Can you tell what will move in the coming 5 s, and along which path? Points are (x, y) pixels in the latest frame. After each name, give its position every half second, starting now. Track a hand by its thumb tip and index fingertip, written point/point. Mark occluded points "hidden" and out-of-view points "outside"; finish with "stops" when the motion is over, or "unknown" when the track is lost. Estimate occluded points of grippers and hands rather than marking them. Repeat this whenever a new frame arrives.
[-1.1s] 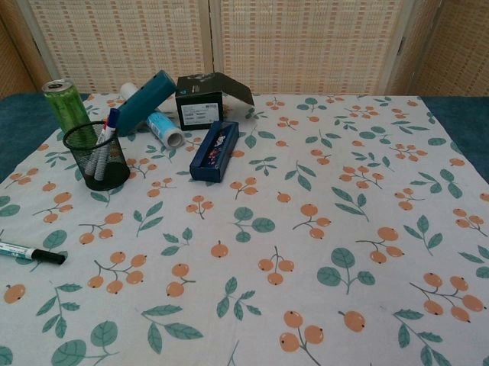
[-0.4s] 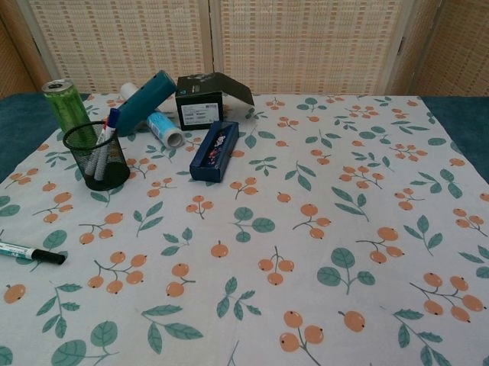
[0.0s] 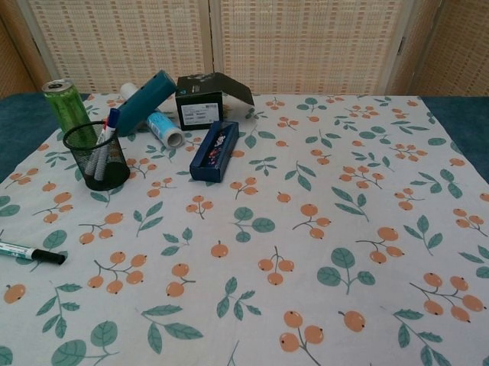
green and white marker with black cap: (24, 252) (24, 252) (24, 252) (24, 253) (20, 257) (15, 253) (6, 197) (34, 105) (76, 85) (90, 97) (95, 116)
black five-fingered robot hand: outside outside (19, 259)/(54, 217) (24, 266)/(48, 240) (27, 267)/(43, 252) (26, 262)/(37, 251) (11, 205)/(18, 193) (33, 101)/(40, 89) (73, 75)/(84, 64) (86, 88)/(97, 77) (81, 87)/(97, 70)

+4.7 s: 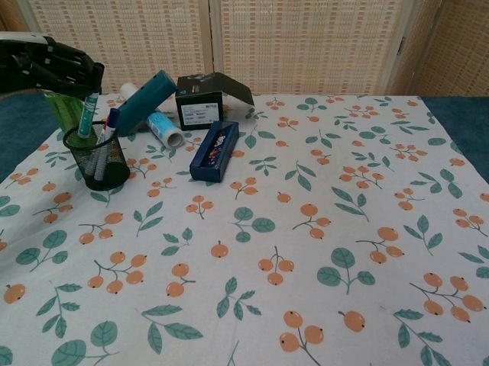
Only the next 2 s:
green and white marker with black cap: (91, 101) (99, 125) (103, 140) stops
black five-fingered robot hand: (86, 92)/(98, 82) (78, 84)/(96, 63) (73, 79)/(96, 52) outside outside

